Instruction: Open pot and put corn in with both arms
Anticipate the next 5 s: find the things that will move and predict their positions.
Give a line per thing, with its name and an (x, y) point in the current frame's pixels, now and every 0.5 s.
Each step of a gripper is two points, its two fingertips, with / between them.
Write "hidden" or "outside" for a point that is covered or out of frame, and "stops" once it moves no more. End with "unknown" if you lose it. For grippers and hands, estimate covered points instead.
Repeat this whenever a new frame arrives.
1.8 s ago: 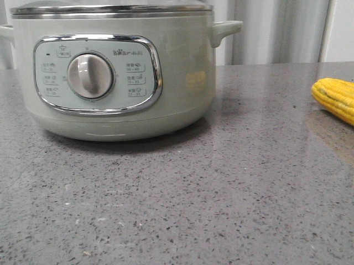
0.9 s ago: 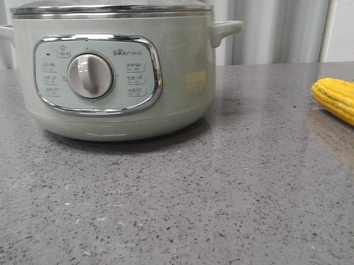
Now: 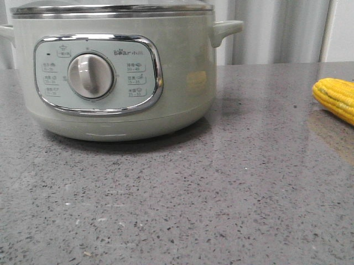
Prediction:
glass pot lid with steel rim: (112, 6) (112, 6) (112, 6) (112, 6) (112, 6) (112, 6) (110, 6) (103, 3) hidden hidden hidden

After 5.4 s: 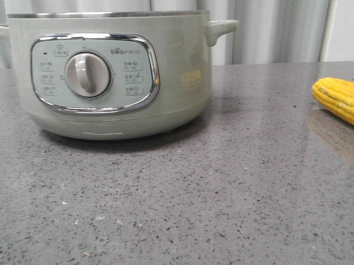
yellow corn cob: (338, 99) (338, 99) (338, 99) (338, 99) (338, 99) (339, 98) (338, 61) (334, 5) hidden (141, 7) hidden
right gripper: outside outside outside outside (340, 51)/(353, 43) (339, 96)/(353, 86) (339, 123)/(353, 112) outside outside (112, 21)/(145, 19) outside

